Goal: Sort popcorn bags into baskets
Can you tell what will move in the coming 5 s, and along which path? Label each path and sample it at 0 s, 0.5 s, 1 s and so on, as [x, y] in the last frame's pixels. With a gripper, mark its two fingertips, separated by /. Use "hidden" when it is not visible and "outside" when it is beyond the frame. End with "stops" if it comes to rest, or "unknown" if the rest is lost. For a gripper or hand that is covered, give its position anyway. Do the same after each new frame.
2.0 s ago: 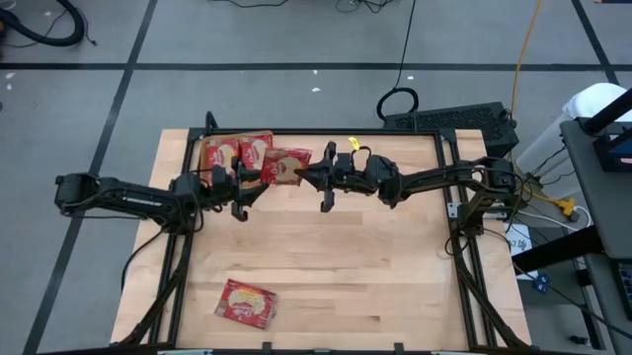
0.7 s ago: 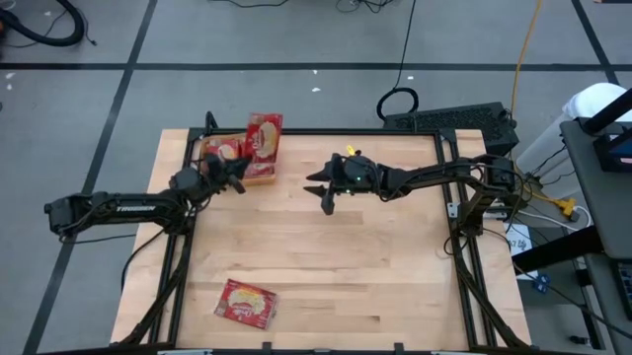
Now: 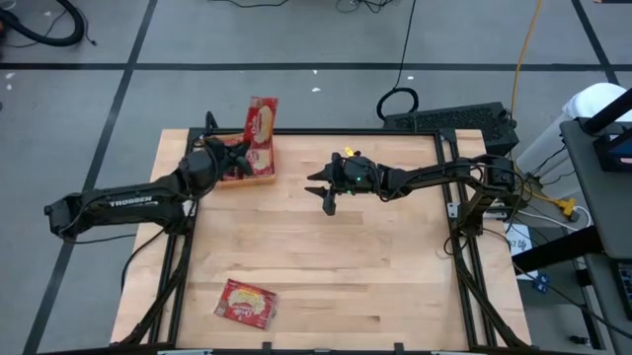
red popcorn bag: [260, 122] [259, 136] [257, 144] [257, 149] stops
robot's left gripper: [249, 140]/[250, 141] [248, 152]/[249, 152] [245, 158]/[247, 158] [244, 162]/[246, 162] [244, 166]/[251, 166] [243, 164]/[254, 167] [237, 158]/[248, 161] [246, 162]/[253, 164] [248, 158]/[254, 161] [264, 202]/[267, 208] [245, 269]/[242, 278]
robot's right gripper: [305, 187]/[308, 178] [306, 188]/[308, 179] [307, 189]/[310, 180] [308, 189]/[310, 180] [308, 190]/[310, 181] [307, 188]/[310, 179] [306, 182]/[309, 173] [304, 194]/[307, 185] [304, 210]/[306, 200] [310, 241]/[311, 230] [314, 242]/[316, 232]

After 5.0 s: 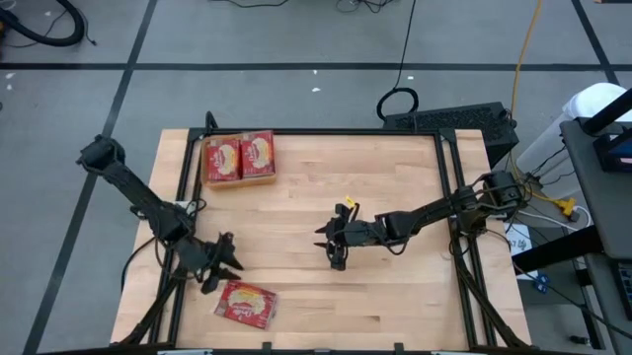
red popcorn bag: [246, 304] [246, 304] [246, 304] [255, 298] [269, 274] [283, 246] [289, 230] [305, 208] [308, 190] [305, 182] [303, 179]
robot's left gripper: [245, 269]/[242, 278] [234, 273]/[232, 291] [225, 284]/[225, 292] [240, 281]/[240, 281] [263, 245]/[263, 245] [266, 232]/[266, 232] [271, 209]/[272, 215] [268, 197]/[272, 209] [278, 205]/[279, 216] [285, 187]/[287, 201] [285, 189]/[285, 199]
robot's right gripper: [314, 242]/[316, 232] [315, 243]/[317, 232] [316, 243]/[317, 232] [313, 241]/[315, 231] [299, 248]/[303, 233] [290, 242]/[292, 228] [291, 239]/[291, 238] [314, 222]/[314, 221] [317, 196]/[317, 196] [311, 188]/[311, 187] [308, 185]/[308, 185]

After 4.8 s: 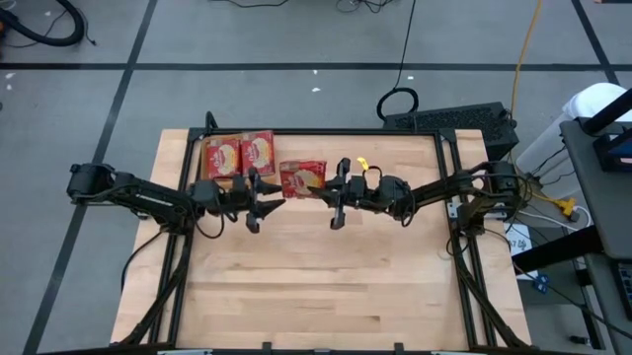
red popcorn bag: [303, 179] [302, 179] [302, 178] [285, 165] [259, 155] [234, 152] [217, 152] [219, 156] stops
robot's left gripper: [286, 188]/[286, 201] [287, 189]/[286, 197] [292, 194]/[292, 196] [278, 186]/[278, 187] [244, 170]/[244, 171] [226, 170]/[226, 170] [213, 173]/[215, 173] [208, 172]/[216, 172] [218, 162]/[227, 164] [227, 169]/[230, 170] [220, 171]/[220, 171]
robot's right gripper: [309, 186]/[309, 185] [308, 184]/[308, 183] [307, 184]/[307, 183] [307, 183]/[310, 173] [313, 192]/[318, 179] [313, 207]/[317, 193] [315, 208]/[318, 195] [321, 209]/[325, 196] [322, 210]/[326, 197] [322, 210]/[326, 197] [321, 217]/[324, 204]

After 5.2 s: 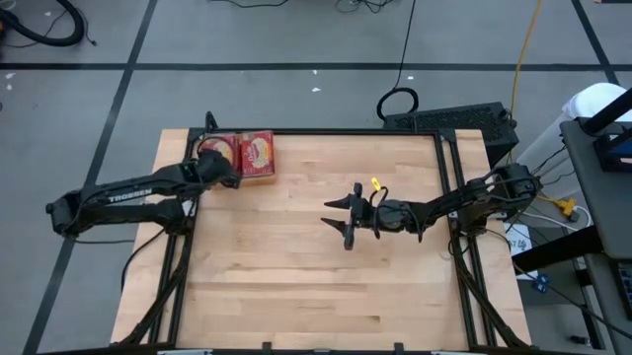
robot's left gripper: [221, 166]/[222, 166] [240, 175]/[240, 176] [253, 205]/[253, 206] [253, 208]/[254, 209] [253, 214]/[253, 214] stops
robot's right gripper: [321, 217]/[324, 204] [323, 219]/[324, 210] [339, 210]/[339, 210] [355, 193]/[355, 193] [369, 197]/[369, 197] [371, 213]/[371, 212] [379, 223]/[379, 223] [389, 213]/[389, 212] [399, 214]/[399, 214] [397, 203]/[397, 203] [395, 205]/[395, 205]

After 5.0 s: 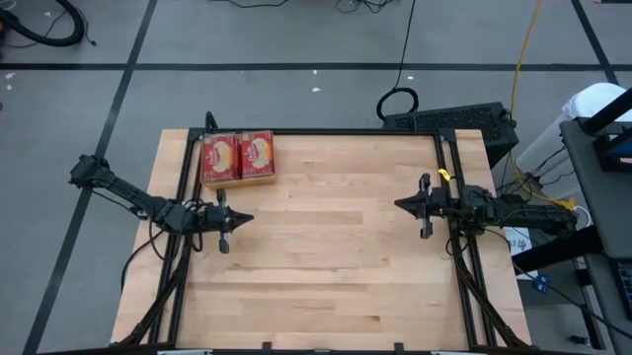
robot's left gripper: [254, 218]/[254, 218] [254, 218]/[254, 218] [251, 224]/[251, 224] [243, 216]/[243, 216] [248, 207]/[248, 207] stops

